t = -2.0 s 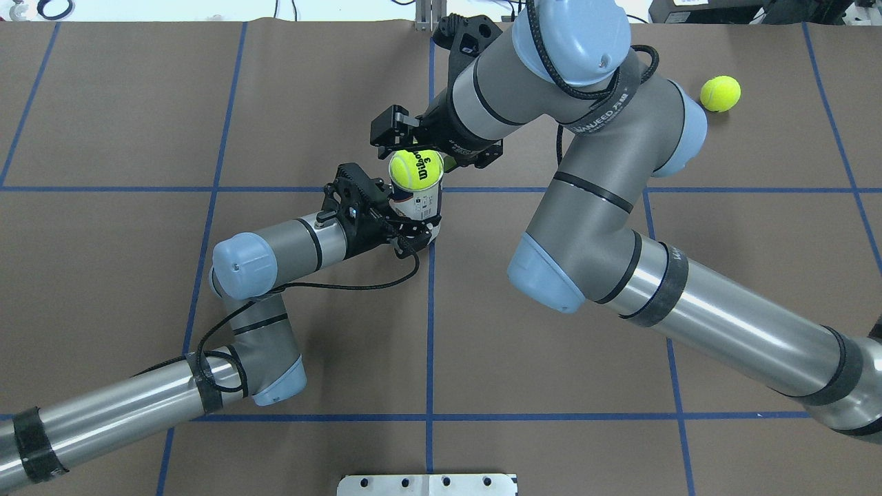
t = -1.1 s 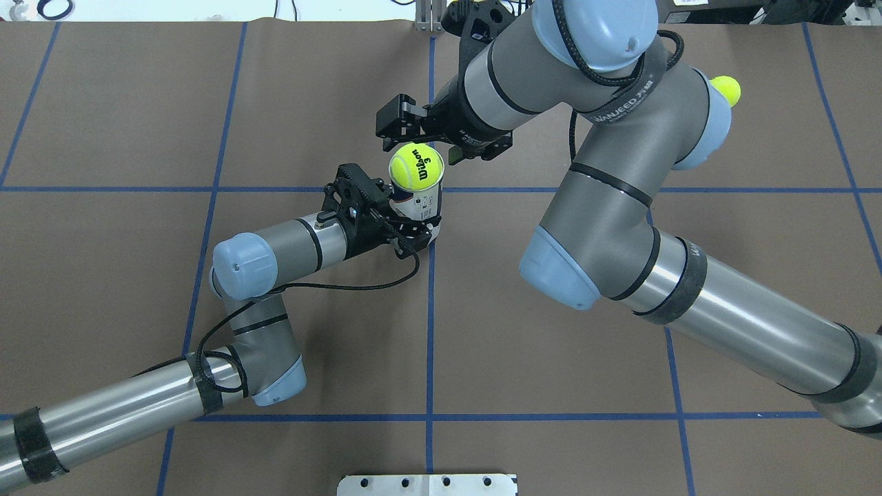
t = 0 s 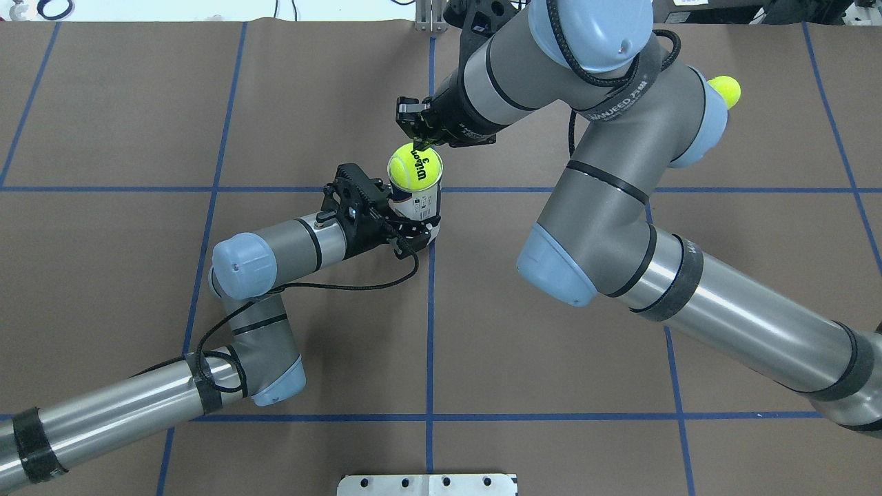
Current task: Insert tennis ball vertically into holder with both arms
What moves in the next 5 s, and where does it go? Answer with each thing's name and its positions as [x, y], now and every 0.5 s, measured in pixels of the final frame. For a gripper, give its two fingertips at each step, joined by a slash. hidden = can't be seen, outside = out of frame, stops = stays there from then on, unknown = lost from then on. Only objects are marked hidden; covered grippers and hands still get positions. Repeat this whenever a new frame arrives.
yellow tennis ball with logo: [415, 167] [415, 167] [413, 168] [412, 174] [414, 194] hidden hidden hidden hidden hidden hidden
robot's right gripper: [418, 145]/[418, 145] [418, 146]/[418, 146] [416, 151]/[416, 151] [413, 154]/[413, 154] [413, 160]/[413, 160] [412, 164]/[412, 164] [410, 164]/[410, 164] [408, 162]/[408, 162] [401, 151]/[424, 155] [421, 116]/[478, 131] [480, 88]/[537, 107]

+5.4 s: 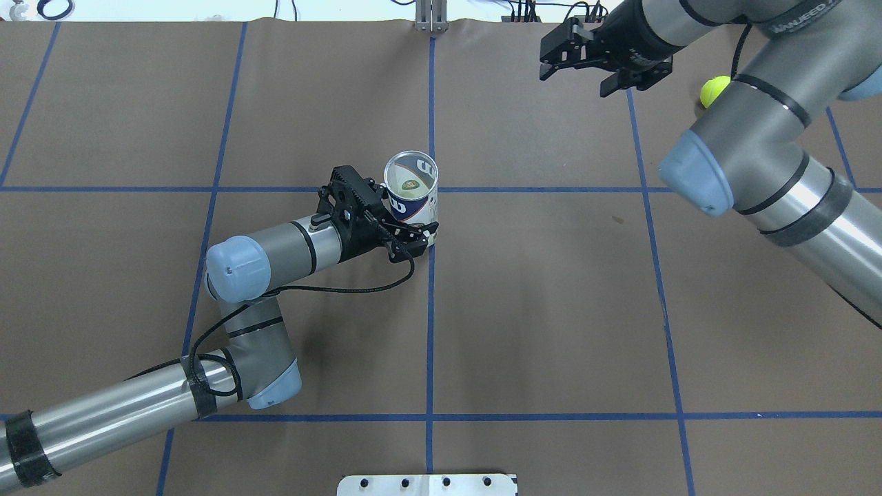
yellow tennis ball: [719, 94] [719, 94] [719, 94] [719, 94] [719, 94] [719, 94] [719, 94] [719, 92] [713, 67] [690, 22] [652, 6]
robot's right gripper: [542, 77]/[597, 92] [684, 43]/[741, 40] [730, 56]/[780, 47] [727, 79]/[773, 69] [713, 89]/[758, 77] [706, 92]/[750, 78] [701, 100]/[745, 86] [703, 105]/[745, 91] [701, 80]/[732, 71] [671, 28]/[704, 25] [643, 6]/[677, 7]

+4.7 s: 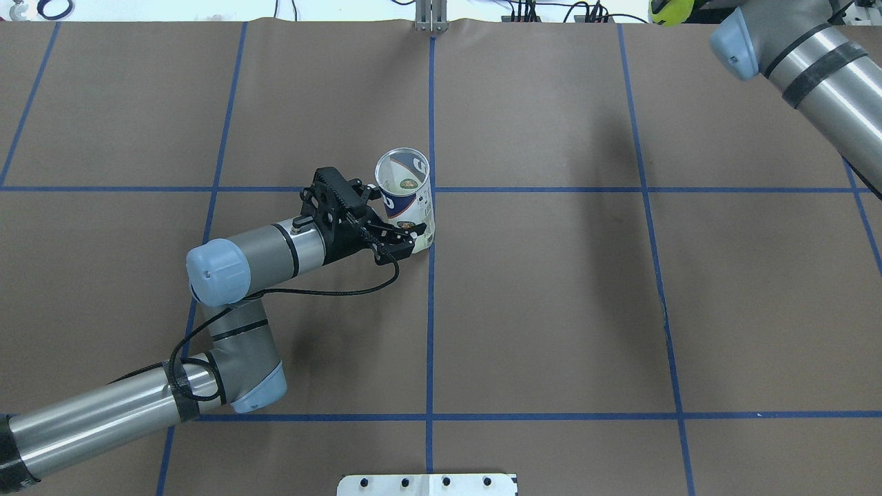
yellow tennis ball: [671, 6] [633, 6] [556, 28] [478, 56] [418, 96] [407, 115] [405, 134] [404, 150] [404, 155] [406, 176] [408, 204]
robot's right gripper: [654, 12]/[688, 11] [618, 8]/[652, 12] [546, 28]/[581, 38] [451, 52]/[491, 67] [388, 94]/[431, 109] [384, 115]/[427, 130] [381, 132]/[425, 146] [380, 151]/[423, 164] [381, 155]/[424, 168] [373, 149]/[434, 168] [370, 147]/[434, 166]

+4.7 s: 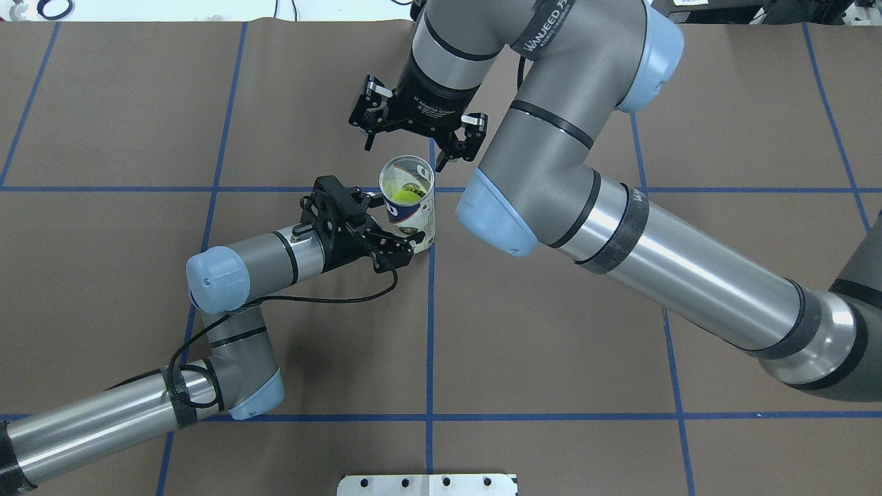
robot's left gripper: [392, 198]/[423, 235] [390, 198]/[421, 235] [365, 209]/[395, 246] [326, 211]/[354, 250] [233, 157]/[267, 188] [75, 106]/[120, 126] outside outside outside outside outside
robot's right gripper: [371, 148]/[435, 167] [369, 147]/[435, 167] [378, 140]/[444, 160] [444, 106]/[508, 129] [598, 72]/[657, 90] [771, 78]/[826, 77] [866, 113]/outside outside outside outside outside

